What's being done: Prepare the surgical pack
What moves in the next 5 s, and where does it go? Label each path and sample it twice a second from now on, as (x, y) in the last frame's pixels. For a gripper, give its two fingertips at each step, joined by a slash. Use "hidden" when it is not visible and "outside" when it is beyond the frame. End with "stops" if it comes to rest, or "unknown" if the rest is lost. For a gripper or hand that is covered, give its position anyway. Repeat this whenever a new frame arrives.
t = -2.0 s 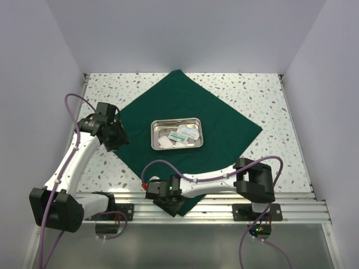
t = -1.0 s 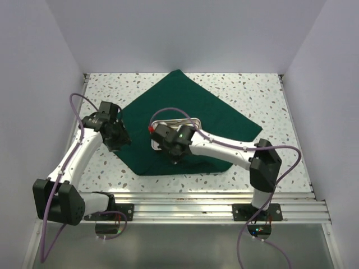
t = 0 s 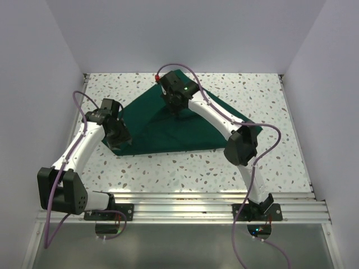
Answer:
robot's left gripper: (121, 148)/(130, 143) (121, 148)/(130, 143) (121, 148)/(130, 144) (120, 139)/(129, 134) (109, 139)/(117, 131) (94, 142)/(103, 133) (93, 141)/(101, 133) (94, 132)/(99, 127) (96, 133)/(101, 128) (95, 135)/(98, 132) (97, 132)/(97, 132)
robot's right gripper: (174, 111)/(175, 110) (176, 114)/(176, 114) (169, 115)/(181, 109) (172, 106)/(186, 101) (173, 101)/(174, 101) (170, 106)/(170, 106) (151, 114)/(151, 114) (141, 139)/(141, 139) (142, 139)/(142, 139) (142, 140)/(142, 140) (144, 147)/(144, 147)

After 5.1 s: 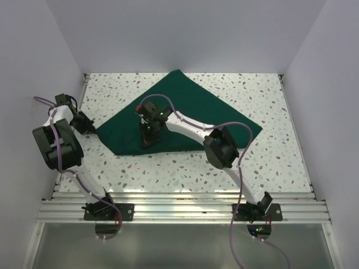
dark green surgical drape: (179, 120) (180, 120) (180, 119) (182, 119) (183, 119) (185, 118) (187, 118) (190, 117) (192, 117) stops
robot's left gripper: (97, 132)/(97, 132) (105, 124)/(105, 124) (104, 117)/(104, 117) (113, 110)/(113, 110) (120, 111)/(120, 111) (125, 106)/(125, 106) (134, 103)/(134, 103) (150, 101)/(150, 101) (176, 103)/(176, 103) (187, 108)/(187, 108) (194, 112)/(194, 112)
robot's right gripper: (144, 147)/(144, 147) (143, 148)/(143, 148) (143, 148)/(143, 148) (143, 148)/(143, 148) (144, 140)/(144, 140) (202, 99)/(202, 99) (218, 124)/(218, 124) stops

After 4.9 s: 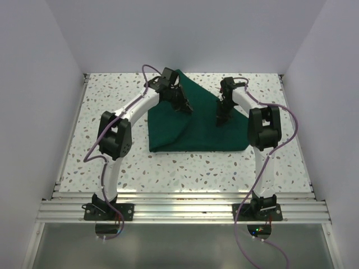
robot's left gripper: (193, 110)/(193, 110) (195, 116)/(195, 116) (193, 114)/(199, 111) (172, 117)/(172, 117) (166, 129)/(166, 129) stops
robot's right gripper: (217, 126)/(217, 126) (217, 126)/(217, 126) (217, 125)/(217, 125) (217, 121)/(217, 121) (216, 139)/(216, 139) (211, 145)/(211, 145) (211, 144)/(211, 144) (216, 144)/(216, 144) (215, 146)/(215, 146) (222, 144)/(222, 144) (223, 147)/(223, 147)

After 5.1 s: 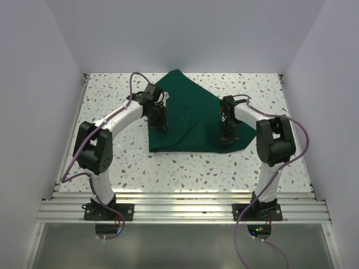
dark green surgical drape: (194, 117) (194, 117) (194, 117) (194, 117) (194, 117) (194, 117) (193, 117) (192, 117) (185, 115) (180, 114) (179, 114)
robot's left gripper: (168, 131)/(168, 131) (168, 132)/(168, 132) (168, 132)/(168, 132) (168, 132)/(168, 132) (170, 130)/(170, 130) (169, 132)/(169, 132) (169, 132)/(169, 132) (170, 129)/(170, 129) (173, 131)/(173, 131) (174, 138)/(174, 138) (169, 134)/(169, 134)
robot's right gripper: (225, 147)/(225, 147) (232, 148)/(232, 148) (217, 141)/(217, 141) (215, 143)/(215, 143) (249, 123)/(259, 130) (253, 125)/(262, 133) (256, 125)/(259, 127) (247, 121)/(247, 122) (214, 100)/(214, 100) (188, 96)/(188, 96) (179, 99)/(180, 99)

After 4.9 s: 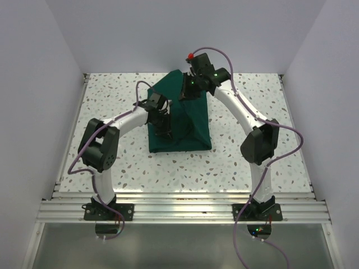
robot's left gripper: (172, 138)/(172, 138) (145, 130)/(145, 130) (146, 141)/(146, 141) (149, 142)/(149, 142) (148, 143)/(148, 143) (149, 132)/(150, 132) (159, 125)/(159, 125) (154, 130)/(154, 130) (153, 127)/(153, 127) (150, 106)/(150, 106) (153, 111)/(153, 111)
robot's right gripper: (180, 99)/(180, 99) (174, 102)/(174, 102) (162, 111)/(162, 111) (153, 120)/(153, 120) (154, 123)/(154, 123) (156, 117)/(165, 117) (171, 128)/(171, 128) (171, 145)/(171, 145) (193, 129)/(193, 129) (191, 106)/(191, 106) (193, 112)/(193, 112)

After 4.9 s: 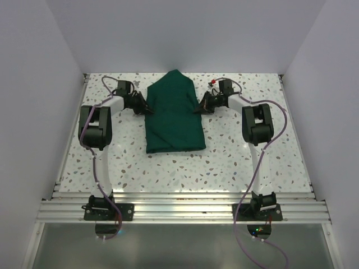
robot's left gripper: (154, 112)/(154, 112) (155, 104)/(155, 104) (154, 101)/(154, 101) (150, 92)/(150, 92) (145, 93)/(145, 93) (152, 103)/(153, 101) (145, 97)/(148, 94) (145, 93)/(148, 90) (148, 91)/(148, 91) (147, 89)/(147, 89) (143, 90)/(143, 90)
robot's right gripper: (193, 112)/(193, 112) (190, 101)/(190, 101) (188, 100)/(188, 100) (190, 90)/(190, 90) (195, 90)/(195, 90) (197, 102)/(198, 103) (196, 91)/(203, 94) (193, 85)/(198, 88) (192, 88)/(193, 88) (193, 88)/(193, 88) (195, 86)/(195, 86)

